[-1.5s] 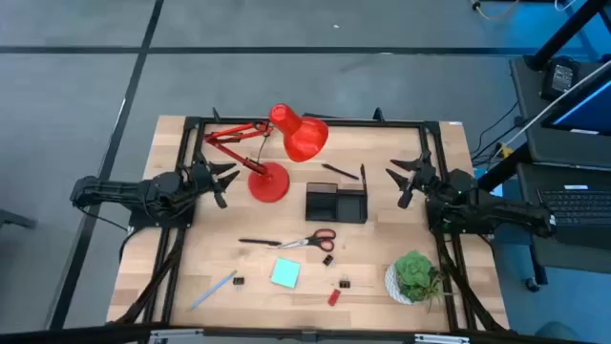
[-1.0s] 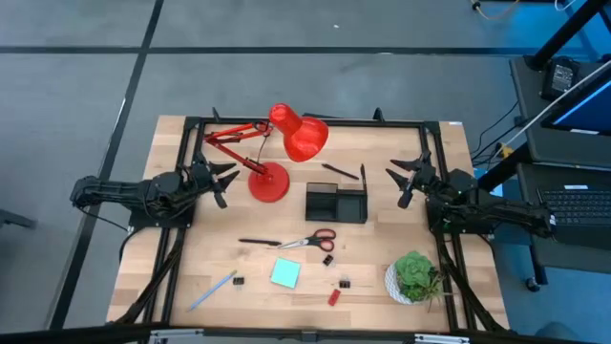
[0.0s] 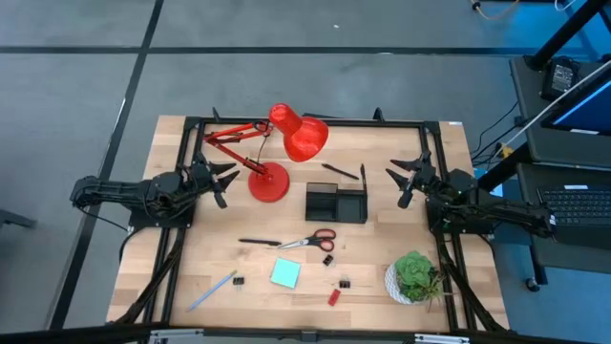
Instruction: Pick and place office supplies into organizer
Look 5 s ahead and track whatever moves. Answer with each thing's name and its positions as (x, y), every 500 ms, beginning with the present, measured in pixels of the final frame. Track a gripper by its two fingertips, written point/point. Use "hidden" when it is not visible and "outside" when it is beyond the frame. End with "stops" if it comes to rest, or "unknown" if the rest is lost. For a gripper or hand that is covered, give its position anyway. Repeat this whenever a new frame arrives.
robot's right gripper: (386, 169)/(390, 161) (386, 169)/(390, 161) (386, 169)/(390, 161) (386, 169)/(390, 161) (386, 169)/(390, 161) (386, 169)/(390, 161) (386, 169)/(390, 161) (386, 169)/(390, 161) (386, 169)/(390, 161) (386, 178)/(388, 169) (391, 181)/(392, 171)

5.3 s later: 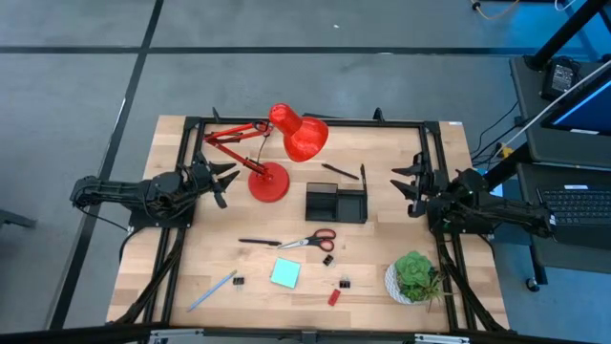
robot's right gripper: (391, 181)/(392, 171) (391, 186)/(392, 171) (390, 182)/(392, 167) (376, 194)/(376, 179) (348, 223)/(344, 208) (334, 253)/(326, 241) (336, 267)/(326, 257) (335, 270)/(326, 261) (333, 268)/(327, 263) (331, 266)/(329, 264) (329, 261)/(329, 261)

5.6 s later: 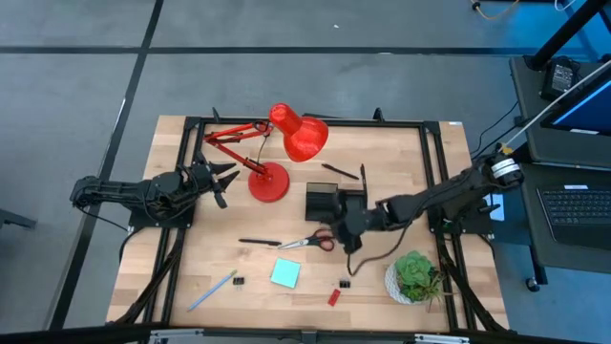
robot's right gripper: (323, 221)/(323, 221) (322, 210)/(322, 210) (324, 211)/(324, 211) (323, 212)/(323, 212) (323, 214)/(323, 211) (324, 216)/(323, 212) (329, 247)/(327, 242) (340, 272)/(339, 268) (345, 278)/(344, 274) stops

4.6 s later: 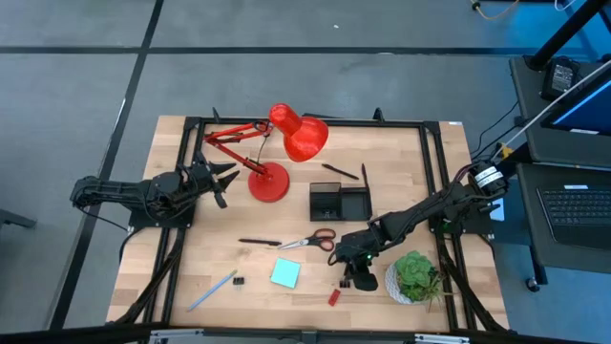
black binder clip: (345, 283) (345, 283) (345, 283) (343, 273) (341, 257) hidden hidden hidden hidden hidden hidden
robot's right gripper: (347, 280)/(346, 276) (347, 282)/(346, 278) (346, 282)/(345, 280) (345, 281)/(345, 281) (335, 233)/(335, 233) (329, 206)/(329, 206) stops

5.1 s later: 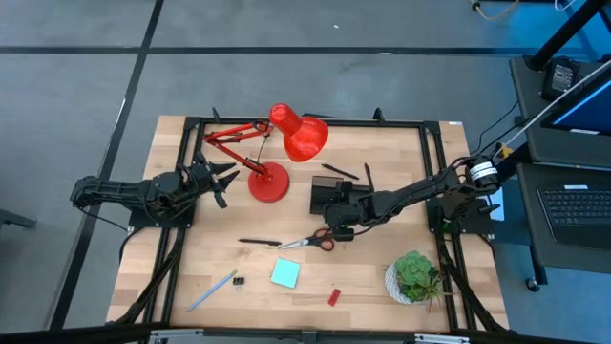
small red stapler: (334, 297) (334, 297) (334, 297) (334, 297) (334, 297) (334, 297) (334, 297) (334, 297) (334, 295) (334, 290) (333, 285)
robot's right gripper: (329, 209)/(329, 205) (330, 236)/(329, 231) (329, 263)/(327, 259) (330, 269)/(326, 259) (335, 294)/(328, 284) (336, 305)/(328, 297) (338, 306)/(330, 298) (339, 304)/(331, 297) (338, 303)/(331, 296) (337, 301)/(333, 298) (337, 293)/(334, 290)

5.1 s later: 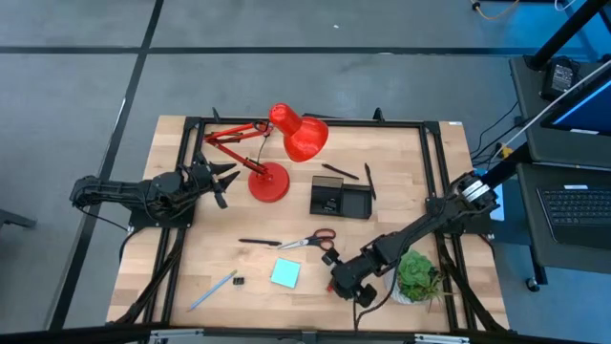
small red stapler: (333, 284) (323, 232) (324, 208) (324, 204) (323, 204) (323, 204) hidden hidden hidden (321, 204) (321, 204)
robot's right gripper: (334, 288)/(330, 284) (322, 231)/(321, 227) (325, 207)/(325, 202) (323, 206)/(323, 202) (324, 207)/(324, 203) (323, 207)/(323, 203) (323, 209)/(323, 202) (321, 209)/(321, 201) (321, 215)/(321, 207) (329, 235)/(327, 227) (323, 241)/(321, 234)

